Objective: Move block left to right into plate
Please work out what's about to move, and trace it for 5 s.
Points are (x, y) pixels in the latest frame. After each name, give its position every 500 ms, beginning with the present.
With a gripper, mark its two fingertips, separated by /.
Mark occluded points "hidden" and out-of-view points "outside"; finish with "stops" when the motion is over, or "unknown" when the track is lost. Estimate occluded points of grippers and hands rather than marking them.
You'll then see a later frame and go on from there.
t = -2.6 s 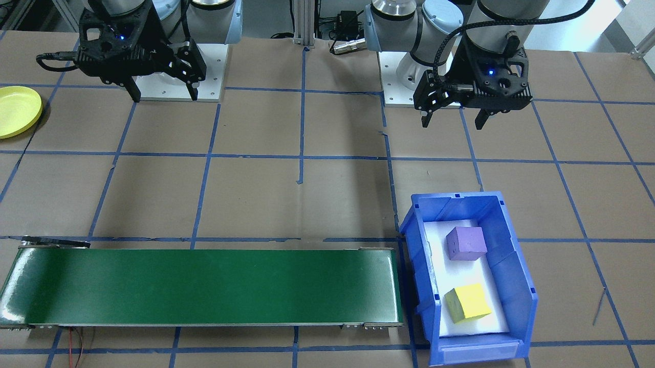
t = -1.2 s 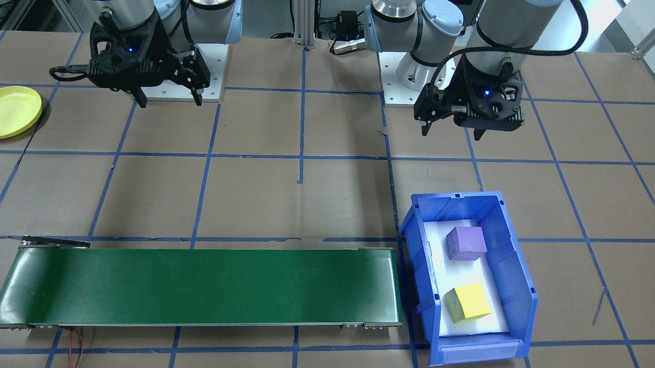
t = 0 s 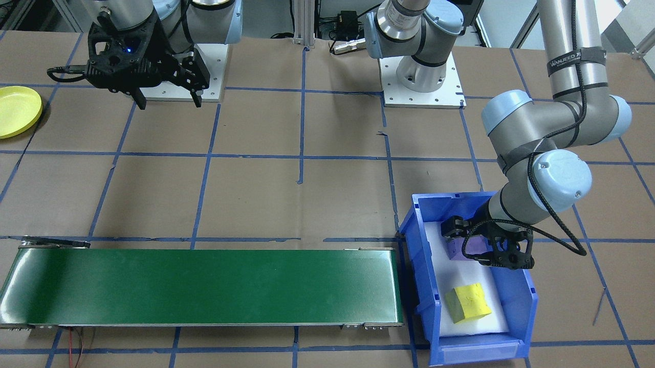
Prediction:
purple cube: (466, 243) (466, 243) (464, 244) (461, 247) (438, 258) (407, 272) (377, 285) (360, 286) (344, 285) (328, 285) (312, 285)
left gripper: (142, 108)/(199, 106) (140, 108)/(197, 106) (139, 108)/(196, 106) (139, 108)/(196, 106) (136, 109)/(194, 106) (132, 109)/(190, 104) (128, 109)/(187, 103) (130, 125)/(188, 117) (133, 142)/(190, 132) (140, 173)/(195, 163) (152, 221)/(204, 213)
right gripper: (446, 242)/(495, 246) (446, 244)/(490, 247) (446, 244)/(485, 247) (446, 242)/(482, 245) (424, 250)/(459, 253) (392, 262)/(428, 265) (360, 274)/(397, 277) (397, 247)/(440, 249) (437, 217)/(489, 218) (459, 221)/(513, 221) (458, 265)/(510, 265)

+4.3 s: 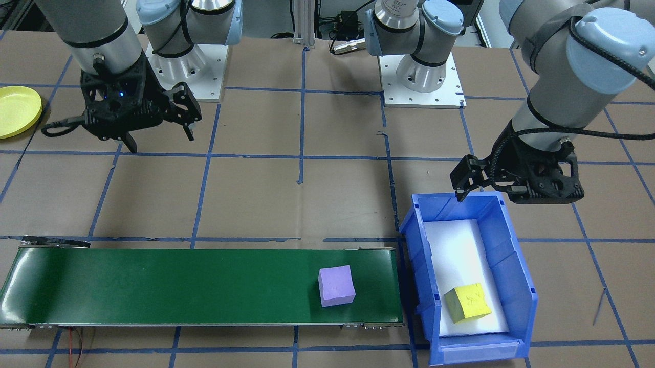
purple cube: (336, 285) (319, 285) (303, 285) (288, 285) (272, 285) (252, 285) (235, 286) (219, 286) (205, 286) (182, 288) (122, 296)
yellow cube: (468, 303) (468, 303) (468, 303) (468, 303) (469, 303) (471, 301) (469, 274) (463, 251) (419, 258) (382, 266) (375, 275)
left gripper: (134, 151)/(191, 140) (146, 199)/(200, 190) (158, 247)/(209, 240) (168, 269)/(217, 264) (173, 269)/(223, 265) (175, 272)/(224, 269) (174, 275)/(222, 273) (174, 278)/(220, 277) (173, 277)/(219, 275) (160, 278)/(206, 275) (100, 286)/(143, 282)
right gripper: (460, 200)/(515, 201) (459, 244)/(511, 245) (458, 289)/(508, 289) (456, 314)/(504, 312) (454, 317)/(499, 314) (455, 313)/(492, 310) (457, 282)/(495, 280) (453, 256)/(492, 255) (405, 260)/(443, 262) (364, 264)/(401, 269) (355, 273)/(393, 278)

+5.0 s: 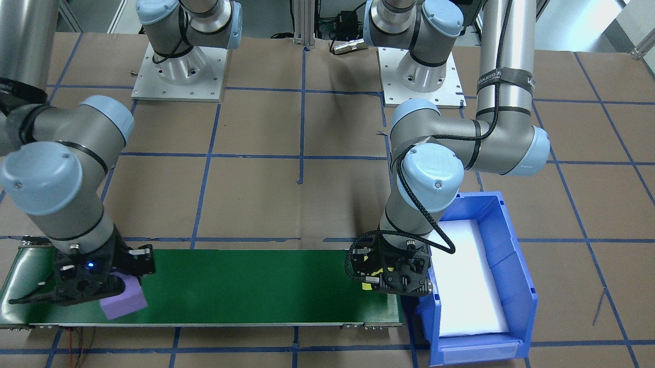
yellow cube: (376, 275) (370, 280) (364, 284) (349, 282) (333, 281) (316, 281) (299, 281) (284, 281) (269, 281) (252, 281) (233, 282)
left gripper: (100, 286)/(143, 282) outside outside outside outside outside (27, 254)/(83, 240) (48, 259)/(104, 248) (81, 267)/(135, 259) (103, 272)/(155, 267) (112, 274)/(162, 271)
right gripper: (355, 273)/(393, 278) (354, 272)/(396, 278) (355, 268)/(401, 274) (396, 208)/(448, 210) (432, 156)/(487, 155) (433, 146)/(488, 145) (434, 136)/(489, 135) stops

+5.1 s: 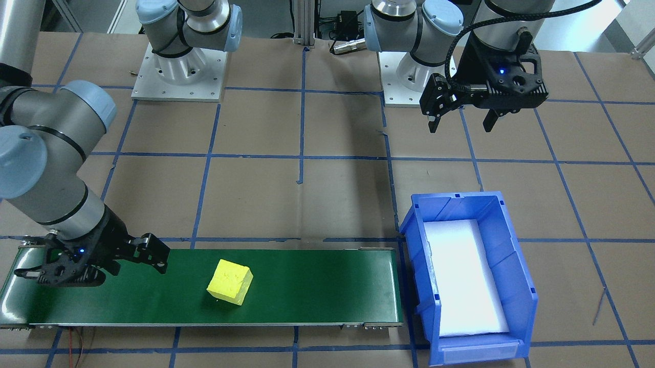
yellow cube: (229, 282) (213, 282) (185, 284) (156, 285) (128, 287) (46, 255) hidden hidden hidden (1, 103) (2, 104)
left gripper: (114, 274)/(164, 272) (135, 268)/(185, 267) (127, 272)/(175, 271) (116, 277)/(160, 276) (105, 282)/(146, 280) (25, 252)/(66, 251) outside outside outside outside outside

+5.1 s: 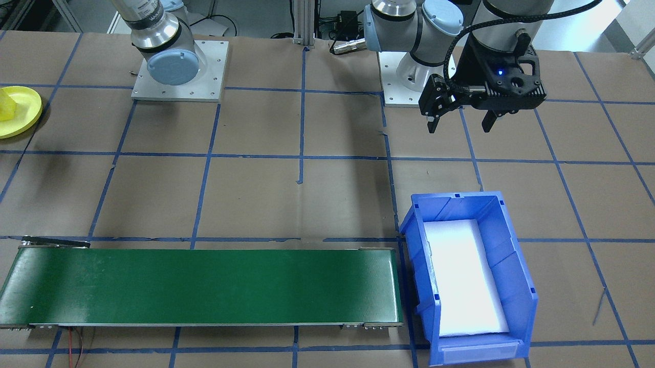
left gripper: outside outside (46, 196)/(106, 187) (62, 191)/(122, 181) (92, 180)/(152, 170) (121, 169)/(180, 159) (125, 158)/(181, 157) stops

